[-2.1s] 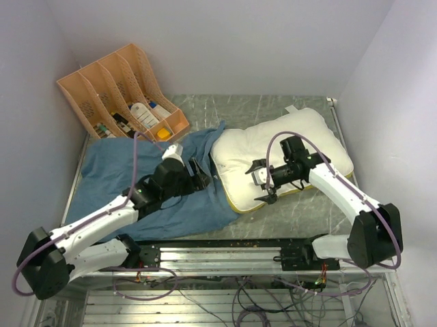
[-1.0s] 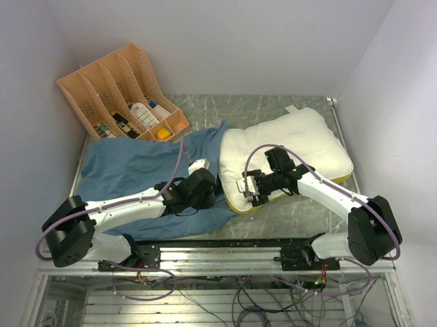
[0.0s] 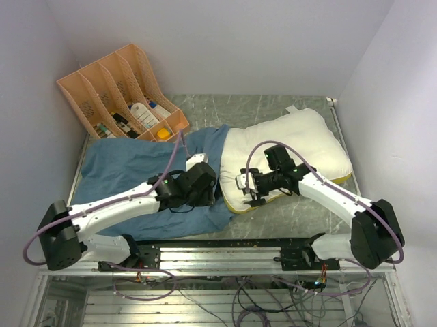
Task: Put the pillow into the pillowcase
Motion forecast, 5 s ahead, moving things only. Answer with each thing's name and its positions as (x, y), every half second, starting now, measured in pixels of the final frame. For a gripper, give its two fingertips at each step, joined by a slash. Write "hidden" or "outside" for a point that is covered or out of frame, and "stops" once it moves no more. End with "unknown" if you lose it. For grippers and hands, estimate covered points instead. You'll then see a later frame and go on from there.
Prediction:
robot's left gripper: (203, 200)/(214, 199) (201, 206)/(203, 206) (205, 193)/(218, 192) (210, 203)/(221, 198) (204, 204)/(215, 198) (205, 202)/(205, 202) (221, 194)/(221, 194) (219, 199)/(223, 199) (209, 196)/(221, 195) (203, 190)/(214, 190) (217, 188)/(217, 188)
robot's right gripper: (244, 203)/(238, 183) (244, 201)/(240, 186) (241, 193)/(241, 191) (241, 193)/(240, 191) (245, 191)/(245, 189) (243, 192)/(242, 190) (243, 182)/(243, 180) (233, 194)/(233, 192) stops

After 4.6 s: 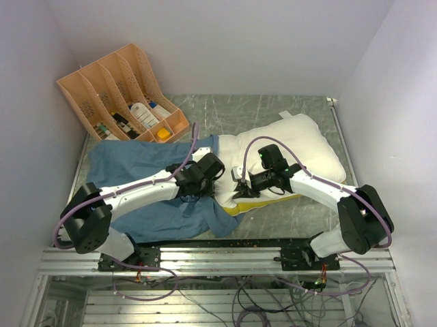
white pillow with yellow edge: (274, 161) (273, 163) (273, 164) (272, 166) (272, 166) (274, 165) (274, 162) (274, 161) (272, 162) (270, 166) (265, 175)
blue pillowcase: (154, 189) (155, 189) (156, 190) (156, 191) (156, 191) (158, 191) (161, 188) (171, 186) (172, 184) (168, 173) (166, 172)
robot's left gripper: (207, 191)/(210, 191) (229, 177)/(229, 177) (235, 176)/(235, 176) (213, 190)/(228, 189) (197, 149)/(217, 146) (207, 151)/(221, 147) (219, 148)/(219, 148) (232, 117)/(232, 117) (230, 127)/(230, 127) (242, 103)/(242, 103) (222, 123)/(237, 124)
robot's right gripper: (232, 197)/(232, 195) (232, 190)/(232, 188) (234, 202)/(232, 197) (256, 194)/(251, 173) (236, 150)/(236, 128) (229, 154)/(230, 146) (230, 149)/(230, 148) (234, 128)/(235, 127) (241, 134)/(241, 132) (246, 114)/(247, 113) (244, 141)/(245, 140)

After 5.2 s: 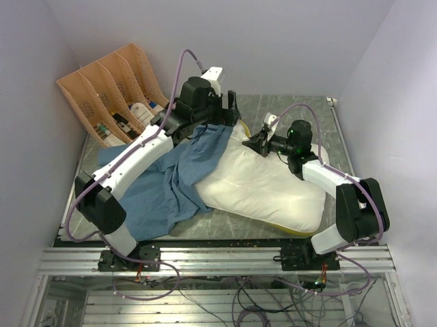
white pillow with yellow edge: (261, 178) (261, 179) (261, 179) (262, 174) (263, 167) (263, 164) (263, 164) (263, 164) (265, 163) (265, 162) (267, 166)
blue pillowcase: (164, 178) (164, 178) (164, 178) (166, 173) (168, 166) (169, 162) (167, 160) (167, 160) (167, 160) (168, 162) (170, 169)
robot's left gripper: (218, 112)/(240, 116) (228, 118)/(240, 120) (239, 117)/(239, 117) (262, 117)/(262, 117) (245, 115)/(264, 118) (199, 144)/(214, 144) (196, 180)/(210, 176) (208, 177)/(209, 176) (207, 178)/(209, 178) (214, 176)/(214, 176) (257, 180)/(257, 180)
robot's right gripper: (243, 142)/(243, 141) (242, 142)/(243, 141) (241, 143)/(242, 142) (254, 119)/(255, 119) (248, 130)/(258, 122) (238, 170)/(242, 146) (237, 180)/(243, 161) (236, 178)/(240, 169) (237, 172)/(237, 171) (238, 169)/(239, 168) (241, 169)/(241, 168)

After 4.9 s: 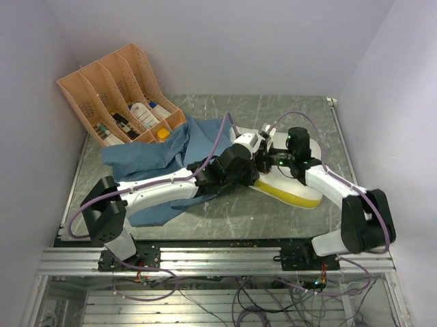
white pillow with yellow edge: (268, 163) (264, 173) (264, 180) (264, 181) (264, 179) (262, 170) (261, 165) (260, 166) (263, 158) (260, 149) (279, 132)
blue pillowcase: (171, 168) (169, 171) (169, 175) (169, 175) (169, 175) (169, 173) (169, 172) (170, 172) (176, 166) (180, 163) (198, 143)
robot's left gripper: (259, 176)/(259, 176) (243, 192)/(244, 193) (227, 185)/(240, 190) (210, 154)/(228, 156) (212, 156)/(225, 157) (216, 125)/(231, 127) (192, 117)/(217, 118) (207, 121)/(217, 122) (231, 110)/(231, 110) (255, 119)/(255, 119) (267, 76)/(267, 76)
robot's right gripper: (243, 164)/(243, 163) (229, 185)/(229, 184) (254, 176)/(254, 155) (245, 142)/(252, 128) (247, 145)/(247, 145) (242, 127)/(242, 126) (240, 135)/(241, 133) (240, 136)/(240, 135) (239, 133)/(240, 131) (242, 129)/(242, 127) (266, 85)/(266, 83)

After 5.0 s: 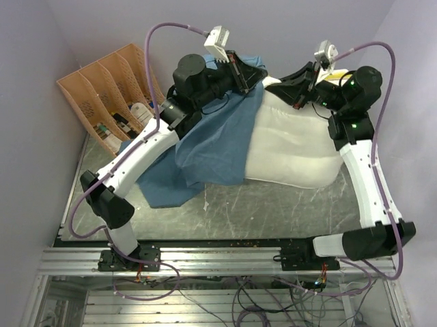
white pillow with yellow edge: (281, 131) (270, 159) (265, 167) (264, 167) (260, 162) (254, 156) (248, 151) (239, 166) (239, 171) (243, 172) (244, 173)
blue pillowcase: (200, 141) (198, 153) (196, 156) (194, 155) (192, 156) (189, 157) (186, 161) (180, 178) (180, 185) (184, 188) (186, 189)
robot's left gripper: (268, 74)/(268, 74) (253, 132)/(258, 130) (208, 87)/(229, 90) (210, 190)/(228, 193) (208, 194)/(226, 192) (235, 179)/(235, 179) (255, 174)/(255, 174) (246, 194)/(246, 194) (239, 220)/(249, 225) (217, 179)/(235, 190) (197, 137)/(218, 133)
robot's right gripper: (266, 84)/(267, 83) (249, 137)/(255, 133) (268, 143)/(279, 119) (254, 209)/(254, 186) (255, 200)/(259, 184) (249, 179)/(249, 178) (245, 153)/(246, 152) (235, 167)/(235, 166) (242, 187)/(243, 177) (255, 172)/(253, 146) (231, 152)/(234, 136)

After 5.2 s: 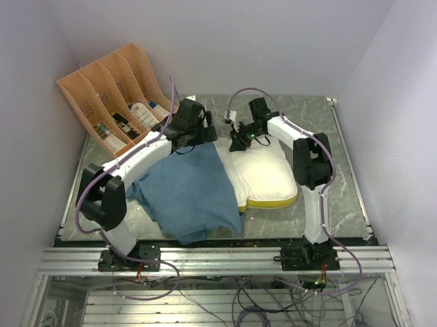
white pillow with yellow edge: (244, 173) (253, 158) (254, 175) (251, 195) (256, 180) (265, 152) (253, 142) (254, 146) (253, 145) (253, 146) (257, 153)
blue pillowcase: (186, 189) (189, 174) (186, 179) (182, 189) (188, 180) (198, 164) (186, 150) (184, 159) (185, 156) (187, 155) (190, 162)
robot's left gripper: (196, 141)/(217, 137) (194, 116)/(213, 111) (215, 152)/(234, 152) (221, 138)/(236, 138) (226, 149)/(227, 149) (255, 101)/(255, 101) (244, 137)/(244, 137) (241, 143)/(241, 143) (241, 144)/(241, 144) (271, 106)/(271, 106) (271, 120)/(271, 120)
robot's right gripper: (230, 150)/(231, 146) (245, 113)/(246, 111) (249, 158)/(249, 156) (247, 166)/(248, 164) (247, 166)/(247, 164) (262, 119)/(263, 118) (245, 156)/(246, 152) (266, 162)/(265, 133) (252, 157)/(252, 152) (243, 113)/(244, 111) (256, 121)/(257, 120)

